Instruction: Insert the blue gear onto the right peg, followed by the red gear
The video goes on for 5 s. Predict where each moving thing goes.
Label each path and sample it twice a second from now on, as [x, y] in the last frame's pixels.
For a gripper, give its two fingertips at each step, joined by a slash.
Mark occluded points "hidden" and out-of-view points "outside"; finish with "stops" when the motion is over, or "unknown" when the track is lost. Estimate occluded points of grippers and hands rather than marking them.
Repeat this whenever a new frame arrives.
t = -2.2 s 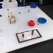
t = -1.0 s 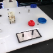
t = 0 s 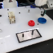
blue gear: [42, 20] [42, 20] [42, 20] [42, 20] [43, 20] [44, 20] [46, 19] [47, 17] [45, 17] [42, 21] [39, 25]
gripper: [39, 17]/[52, 14] [36, 24]/[49, 21] [35, 26]/[48, 23] [35, 26]/[47, 22] [35, 25]/[47, 22] [37, 25]/[45, 23] [39, 23]/[47, 20] [38, 20]/[48, 18] [34, 22]/[45, 19] [28, 27]/[40, 23] [24, 34]/[37, 30]

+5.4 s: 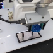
blue gear: [36, 28] [35, 30] [34, 30] [33, 30] [34, 29] [35, 28] [34, 29] [33, 29] [35, 29] [34, 30] [34, 30]
gripper: [23, 38]/[35, 34] [22, 39]/[34, 36] [21, 39]/[33, 36] [20, 40]/[32, 37] [21, 39]/[33, 36] [21, 37]/[34, 34] [21, 38]/[33, 35] [21, 40]/[33, 36] [21, 39]/[34, 36] [21, 40]/[33, 37] [21, 40]/[33, 37]

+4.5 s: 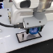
blue gear: [34, 30] [34, 30] [35, 30] [34, 31] [34, 32] [33, 33] [33, 33] stops
gripper: [21, 40]/[33, 37] [21, 40]/[33, 37] [21, 40]/[33, 37] [21, 40]/[33, 37] [21, 42]/[33, 39] [22, 44]/[33, 41] [20, 42]/[37, 37] [19, 34]/[37, 29] [21, 28]/[37, 24] [20, 28]/[35, 24] [20, 30]/[33, 26]

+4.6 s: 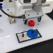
red gear: [31, 23] [31, 23] [32, 22] [33, 20] [35, 19] [35, 22] [36, 27] [35, 30] [35, 30] [35, 28] [34, 29]
gripper: [20, 28]/[34, 24] [20, 30]/[33, 26] [21, 29]/[32, 26] [24, 27]/[30, 26] [24, 24]/[31, 22] [24, 27]/[32, 25] [24, 35]/[33, 33] [24, 38]/[32, 36] [24, 38]/[32, 36] [23, 36]/[32, 34] [23, 38]/[31, 36]

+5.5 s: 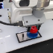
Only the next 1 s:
red gear: [34, 30] [33, 32] [33, 32]
gripper: [22, 38]/[31, 35] [22, 40]/[30, 37] [21, 41]/[31, 38]

